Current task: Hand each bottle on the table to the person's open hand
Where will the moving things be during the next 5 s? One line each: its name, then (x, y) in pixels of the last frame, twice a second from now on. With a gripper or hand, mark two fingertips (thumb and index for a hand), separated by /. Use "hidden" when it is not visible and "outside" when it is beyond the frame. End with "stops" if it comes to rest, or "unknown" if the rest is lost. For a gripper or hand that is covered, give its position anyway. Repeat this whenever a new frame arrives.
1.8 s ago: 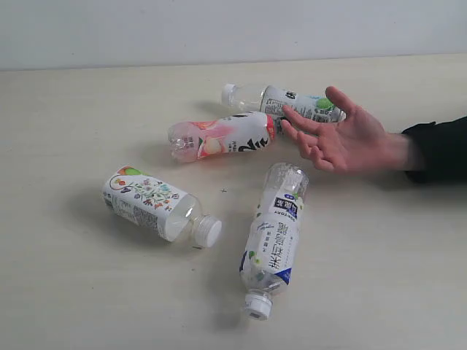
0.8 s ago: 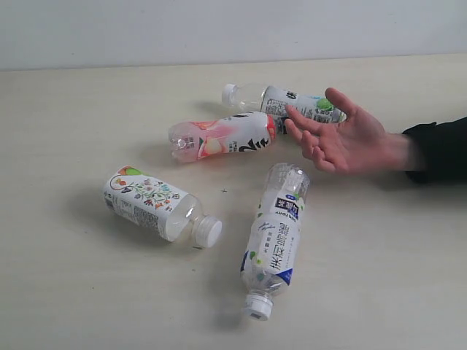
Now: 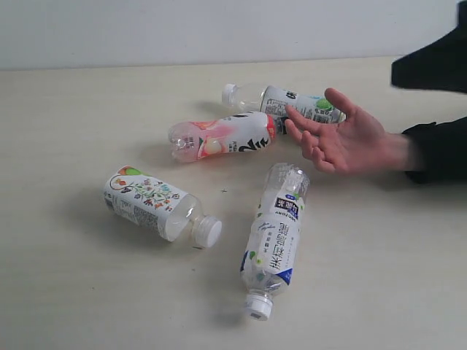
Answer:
clear bottle with white and blue label: (275, 235) (275, 235) (275, 235) (277, 235) (280, 236) (280, 232) (302, 220) (360, 179) (378, 140) (354, 156) (351, 157)
person's hand: (328, 91)/(287, 109) (328, 93)/(287, 109) (328, 93)/(287, 109) (328, 94)/(287, 109) (328, 94)/(287, 110) (328, 94)/(287, 110) (327, 94)/(286, 112) (323, 100)/(284, 119) (319, 116)/(282, 131) (320, 124)/(284, 138) (320, 126)/(285, 143)
robot's right gripper: (392, 79)/(392, 79) (352, 193)/(363, 191) (246, 192)/(309, 200) (255, 199)/(314, 209) (251, 205)/(302, 214) (254, 206)/(297, 214) (245, 185)/(292, 193) (358, 113)/(422, 109) (324, 124)/(368, 114) (310, 138)/(350, 129) (309, 138)/(349, 130)

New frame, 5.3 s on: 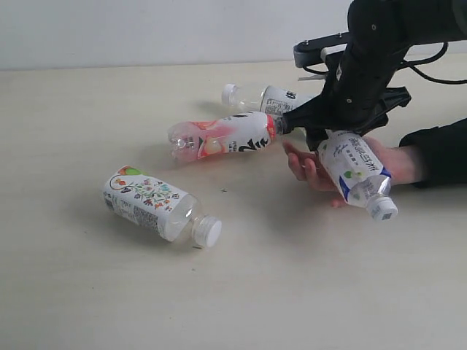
clear bottle with white and blue label: (350, 160) (351, 160) (350, 157) (349, 156) (344, 144) hidden hidden hidden hidden hidden hidden
person's hand: (320, 128)/(285, 144) (320, 128)/(285, 144) (320, 128)/(284, 146) (324, 130)/(282, 155) (331, 93)/(289, 147) outside outside outside (326, 94)/(288, 120) (322, 101)/(283, 131) (317, 110)/(277, 143)
robot's right gripper: (309, 146)/(348, 137) (305, 147)/(349, 138) (301, 129)/(360, 116) (406, 101)/(410, 100) outside outside outside outside outside outside outside

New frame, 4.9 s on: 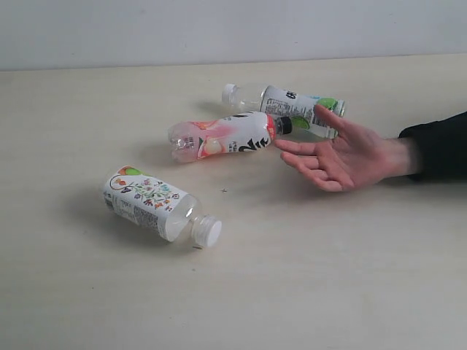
clear bottle with lime label: (287, 109) (287, 109) (287, 109) (287, 109) (287, 109) (287, 108) (287, 105) (287, 104) (287, 105) (287, 101) (293, 85)
person's hand: (317, 109)/(277, 143) (314, 114)/(278, 145) (311, 119)/(278, 147) (310, 123)/(280, 148) (309, 124)/(280, 149) stops
robot's right gripper: outside (408, 23)/(408, 23) (336, 60)/(336, 59) (310, 42)/(319, 25) (306, 65)/(319, 38) (297, 78)/(311, 49) (301, 104)/(314, 75) (300, 126)/(312, 98) (301, 130)/(312, 102) (301, 127)/(311, 102) (302, 114)/(313, 88)

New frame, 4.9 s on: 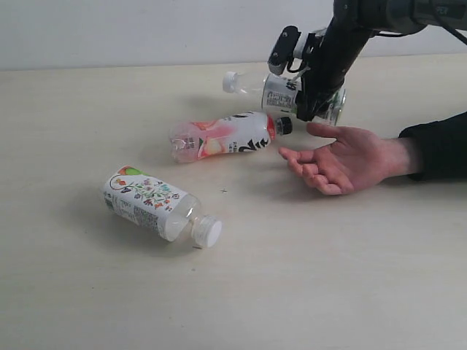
clear bottle with lime label: (287, 96) (317, 44) (377, 85) (367, 111) (357, 136) (352, 149) (346, 151) (343, 144) (449, 66) hidden hidden
person's hand: (309, 128)/(281, 150) (309, 127)/(282, 148) (310, 125)/(282, 143) (312, 124)/(282, 140) (314, 123)/(282, 136) (315, 122)/(282, 135) (319, 118)/(285, 131) (325, 97)/(286, 120) (420, 1)/(393, 16) outside outside
robot's right gripper: (301, 121)/(312, 96) (318, 72)/(343, 49) (362, 101)/(397, 94) (370, 148)/(410, 143) (338, 161)/(376, 157) (333, 171)/(370, 167) (328, 165)/(374, 161) (350, 87)/(404, 80) (396, 146)/(456, 117) (464, 145)/outside outside

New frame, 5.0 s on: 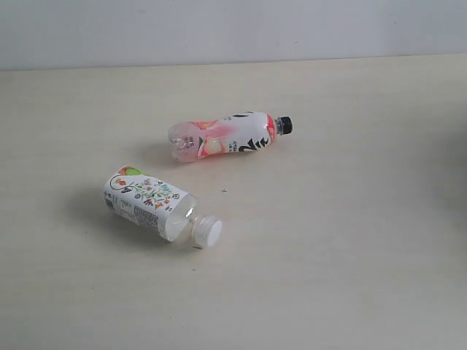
person's hand: outside outside outside (325, 99)/(289, 125) (312, 116)/(278, 148) (311, 116)/(275, 146) stops

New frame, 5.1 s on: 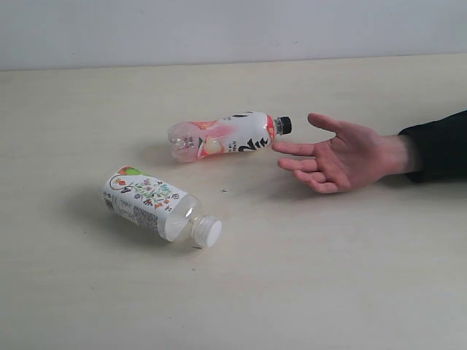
robot's left gripper: outside outside outside outside outside outside outside outside outside outside (58, 99)/(59, 100)

